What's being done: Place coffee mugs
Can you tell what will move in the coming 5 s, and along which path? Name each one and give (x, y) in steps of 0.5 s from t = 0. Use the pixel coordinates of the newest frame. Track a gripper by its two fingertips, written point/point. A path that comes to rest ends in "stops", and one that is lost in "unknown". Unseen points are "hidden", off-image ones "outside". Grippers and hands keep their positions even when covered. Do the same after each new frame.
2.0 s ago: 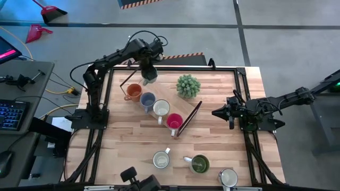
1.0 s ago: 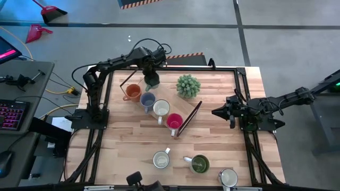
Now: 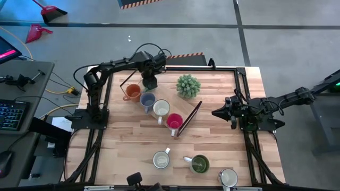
robot's left gripper: (148, 79)/(148, 79) (150, 81)/(150, 81) (150, 81)/(150, 81) (150, 81)/(150, 82) (149, 81)/(149, 82) (148, 81)/(149, 82) (148, 80)/(148, 82) (146, 78)/(148, 83) (147, 74)/(149, 80) (145, 80)/(147, 86) (145, 113)/(146, 120)

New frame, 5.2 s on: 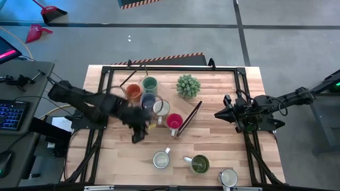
robot's left gripper: (146, 127)/(147, 133) (142, 132)/(142, 140) (126, 123)/(126, 131) (130, 128)/(127, 135) (139, 118)/(136, 125) (141, 108)/(139, 115) (141, 109)/(139, 116) (137, 115)/(134, 121) (132, 115)/(129, 122) stops
robot's right gripper: (215, 116)/(215, 115) (219, 112)/(219, 112) (215, 106)/(214, 106) (205, 107)/(205, 107) (203, 109)/(202, 108) (203, 116)/(202, 113) (182, 131)/(181, 126) (165, 148)/(165, 143) (159, 158)/(159, 152) stops

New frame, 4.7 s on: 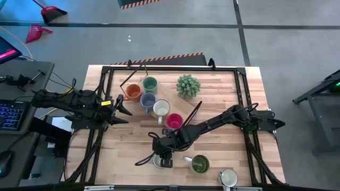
blue and white patterned mug: (161, 159) (161, 160) (161, 160) (160, 160) (148, 159) (150, 143) (162, 116) (170, 92) (175, 92) (179, 92) (182, 94)
robot's left gripper: (132, 116)/(129, 122) (132, 116)/(129, 122) (132, 116)/(129, 122) (132, 116)/(129, 122) (132, 116)/(129, 122) (131, 117)/(127, 123) (131, 114)/(128, 121) (132, 112)/(129, 119) (135, 111)/(133, 117) (139, 112)/(138, 119) (139, 112)/(137, 119)
robot's right gripper: (160, 155)/(160, 149) (158, 158)/(159, 153) (158, 159)/(158, 154) (158, 157)/(158, 155) (149, 153)/(149, 153) (153, 134)/(153, 134) (165, 109)/(165, 109) (176, 81)/(176, 81) (182, 68)/(182, 68) (178, 80)/(178, 80) (184, 92)/(184, 92)

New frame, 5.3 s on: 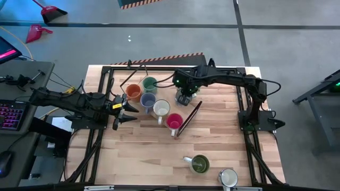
blue and white patterned mug: (184, 96) (183, 100) (183, 105) (182, 106) stops
robot's right gripper: (184, 92)/(184, 92) (185, 97)/(185, 97) (185, 101)/(185, 101) (184, 103)/(184, 103) (184, 102)/(184, 102) (185, 102)/(185, 102) (185, 103)/(185, 103) (183, 104)/(184, 102) (184, 107)/(186, 103) (182, 104)/(184, 100) (175, 99)/(176, 96)

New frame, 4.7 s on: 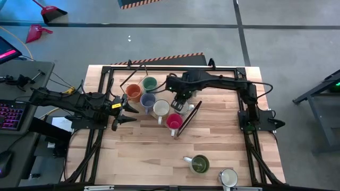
robot's left gripper: (139, 113)/(137, 120) (139, 113)/(137, 120) (139, 113)/(137, 120) (139, 113)/(137, 120) (139, 113)/(137, 120) (139, 113)/(137, 120) (139, 113)/(137, 119) (139, 109)/(138, 116) (140, 105)/(139, 111) (139, 103)/(139, 109) (139, 101)/(138, 107)
robot's right gripper: (179, 100)/(181, 97) (173, 99)/(174, 97) (172, 103)/(173, 102) (173, 105)/(173, 104) (175, 106)/(176, 105) (177, 106)/(177, 105) (170, 92)/(170, 91) (189, 94)/(190, 92) (219, 100)/(219, 99) (215, 117)/(215, 116) (212, 118)/(211, 117)

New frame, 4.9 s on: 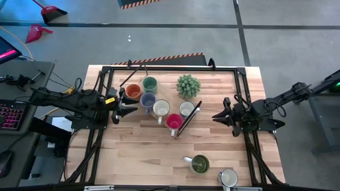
white mug with green interior: (199, 164) (199, 164) (199, 164) (199, 164) (199, 164) (199, 164) (197, 163) (196, 162) (194, 162) (186, 160) (170, 142)
robot's right gripper: (213, 119)/(212, 118) (208, 131)/(207, 127) (206, 143)/(205, 138) (203, 149)/(202, 145) (200, 157)/(199, 152) (198, 161)/(197, 156) (191, 159)/(191, 154) (192, 159)/(191, 154) (191, 156)/(191, 154) (184, 154)/(184, 154) (171, 133)/(171, 133)

